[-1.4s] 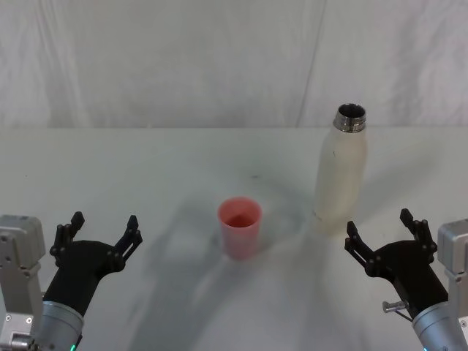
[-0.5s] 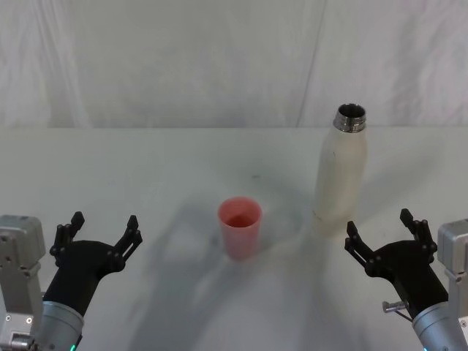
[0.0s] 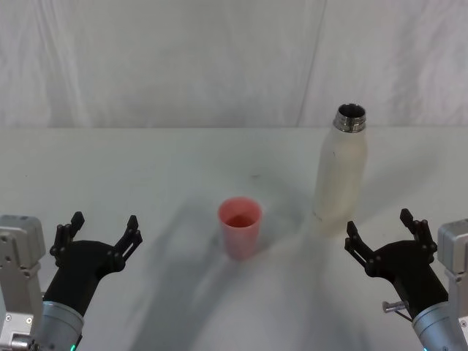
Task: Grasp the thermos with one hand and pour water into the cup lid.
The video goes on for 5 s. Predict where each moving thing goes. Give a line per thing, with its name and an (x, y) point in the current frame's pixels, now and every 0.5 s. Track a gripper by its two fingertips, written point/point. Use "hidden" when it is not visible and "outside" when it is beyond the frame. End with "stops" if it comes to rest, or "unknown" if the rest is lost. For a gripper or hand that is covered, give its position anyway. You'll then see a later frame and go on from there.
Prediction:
robot's right gripper: (350, 223)/(401, 213) (350, 223)/(401, 213) (356, 220)/(405, 209) (347, 208)/(395, 192) (342, 189)/(387, 176) (332, 186)/(375, 174) (330, 190)/(372, 177) (327, 181)/(369, 169) (323, 178)/(364, 166) (315, 179)/(355, 167) (314, 181)/(353, 169)

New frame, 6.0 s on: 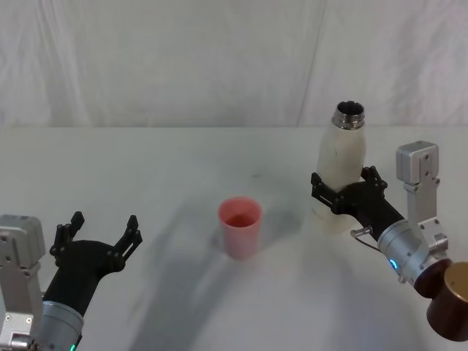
white thermos: (339, 171) (339, 171) (339, 171) (339, 163) (339, 157) (338, 153) (333, 157) (329, 162) (321, 169) (318, 170) (315, 169)
robot's right gripper: (313, 175)/(352, 164) (314, 175)/(351, 164) (314, 174)/(351, 164) (314, 171)/(352, 157) (310, 169)/(346, 145) (318, 170)/(351, 137) (318, 174)/(345, 137) (313, 179)/(334, 140) (306, 185)/(324, 147) (303, 185)/(318, 147) (301, 184)/(315, 146)

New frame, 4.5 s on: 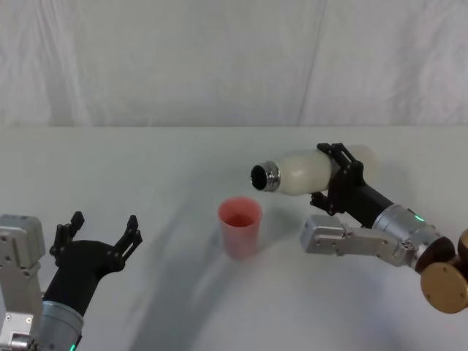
white thermos: (317, 170) (314, 169) (313, 167) (311, 164) (312, 164) (313, 161) (312, 159) (312, 157) stops
robot's right gripper: (303, 185)/(318, 147) (301, 183)/(315, 146) (301, 181)/(312, 144) (299, 179)/(309, 142) (300, 179)/(309, 142) (302, 175)/(310, 139) (302, 173)/(309, 137) (302, 171)/(308, 135) (303, 170)/(309, 135) stops

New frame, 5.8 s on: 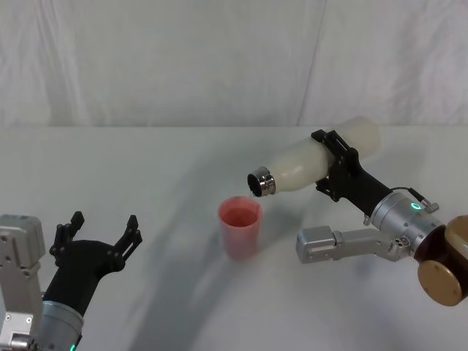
white thermos: (317, 157) (316, 156) (316, 155) (317, 154) (316, 153) (311, 157) (309, 158) (325, 145) (359, 149) (394, 164) (389, 174)
robot's right gripper: (307, 171)/(313, 136) (306, 170)/(312, 135) (306, 169)/(312, 134) (306, 168)/(312, 133) (306, 167)/(311, 132) (302, 171)/(309, 135) (295, 174)/(313, 134) (306, 162)/(339, 127) (334, 166)/(373, 141) (367, 173)/(409, 159) (361, 181)/(401, 171)

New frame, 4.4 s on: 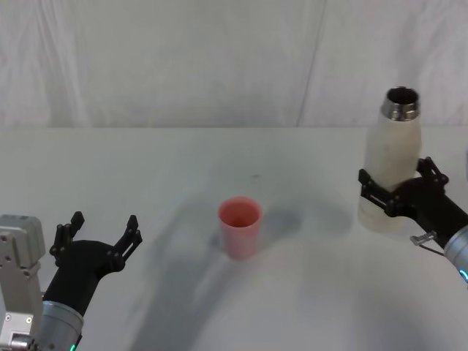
white thermos: (390, 162) (391, 172) (373, 177) (351, 179) (346, 179) (345, 181) stops
robot's right gripper: (363, 172)/(405, 157) (364, 180)/(404, 171) (342, 187)/(380, 176) (323, 187)/(360, 172) (319, 188)/(355, 172) stops

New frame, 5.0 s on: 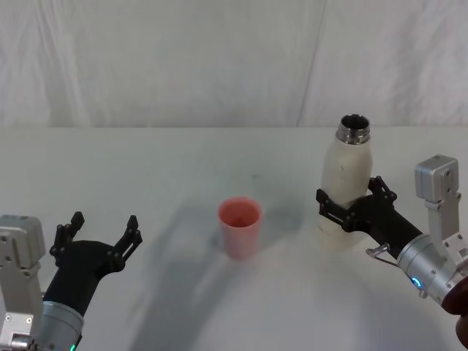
robot's right gripper: (317, 191)/(355, 175) (317, 191)/(355, 175) (318, 193)/(355, 176) (323, 197)/(361, 181) (327, 203)/(365, 187) (337, 216)/(374, 199) (355, 227)/(393, 211) (379, 231)/(420, 216) (384, 227)/(429, 211) (370, 232)/(416, 215) (355, 233)/(399, 215)

